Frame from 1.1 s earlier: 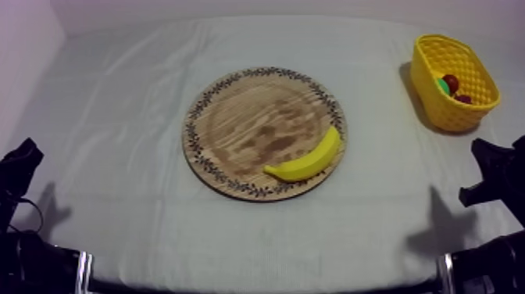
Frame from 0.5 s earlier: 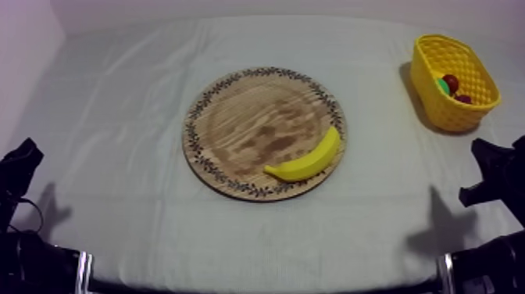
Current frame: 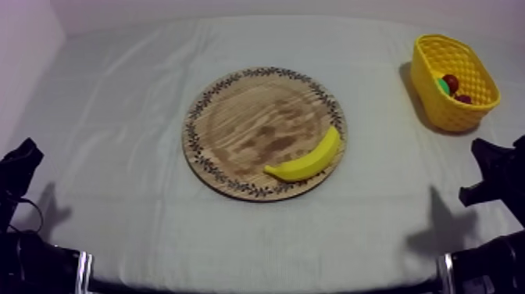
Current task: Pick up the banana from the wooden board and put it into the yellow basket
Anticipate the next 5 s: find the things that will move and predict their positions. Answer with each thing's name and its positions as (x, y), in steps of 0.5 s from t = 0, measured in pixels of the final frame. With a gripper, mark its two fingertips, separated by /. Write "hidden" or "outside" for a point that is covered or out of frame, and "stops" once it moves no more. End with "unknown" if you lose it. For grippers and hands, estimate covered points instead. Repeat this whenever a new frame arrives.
robot's right gripper: (481, 152)/(482, 152) (479, 152)/(480, 152) (500, 110)/(501, 110) (505, 4)/(505, 4) (424, 21)/(425, 21) (386, 75)/(386, 63) (386, 117)/(377, 54) (361, 147)/(346, 92) (347, 162)/(334, 115) (336, 172)/(324, 130) (328, 167)/(322, 138)

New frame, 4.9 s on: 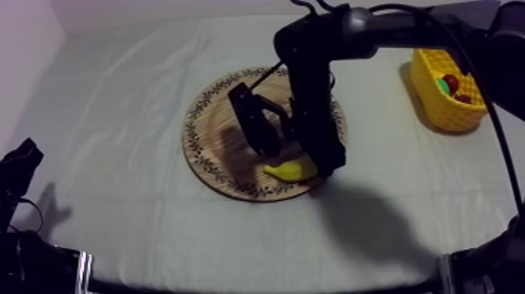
yellow banana: (308, 161) (306, 145) (322, 50) (383, 34) (444, 19) (465, 30) (460, 60) (454, 90) stops
red cherry: (450, 83) (450, 83) (450, 83) (450, 83) (450, 83) (449, 80) (447, 75) (445, 71) stops
robot's right gripper: (329, 168)/(322, 137) (322, 150)/(319, 133) (338, 70)/(339, 52) outside (447, 1)/outside (470, 18)/(486, 12) (478, 15)/(507, 6) outside (517, 28)/(519, 27) (487, 125)/(487, 124) (470, 155)/(471, 155)

